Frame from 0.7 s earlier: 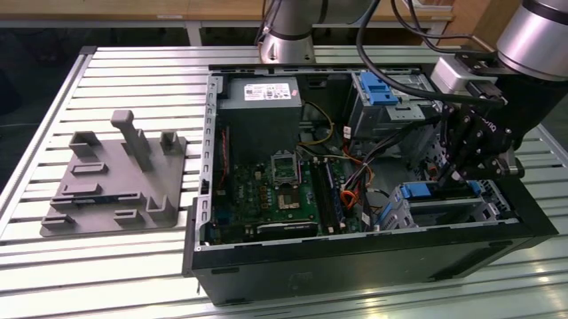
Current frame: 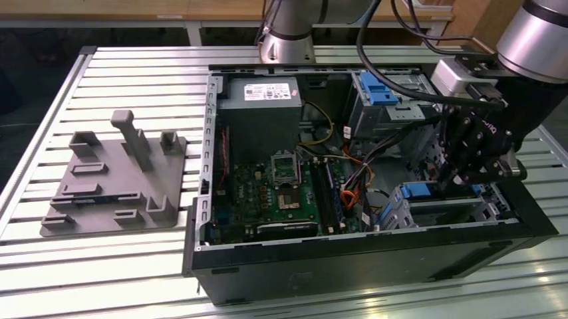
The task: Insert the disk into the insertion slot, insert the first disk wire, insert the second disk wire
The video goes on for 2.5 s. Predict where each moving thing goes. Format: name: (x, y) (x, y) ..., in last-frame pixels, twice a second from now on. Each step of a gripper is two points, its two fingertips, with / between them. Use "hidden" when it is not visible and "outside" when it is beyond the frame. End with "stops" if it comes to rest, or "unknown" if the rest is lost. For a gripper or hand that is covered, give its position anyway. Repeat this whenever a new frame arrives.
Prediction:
gripper: (443, 182)/(447, 189) (442, 178)/(450, 191) (448, 170)/(457, 184) (454, 161)/(464, 175) stops

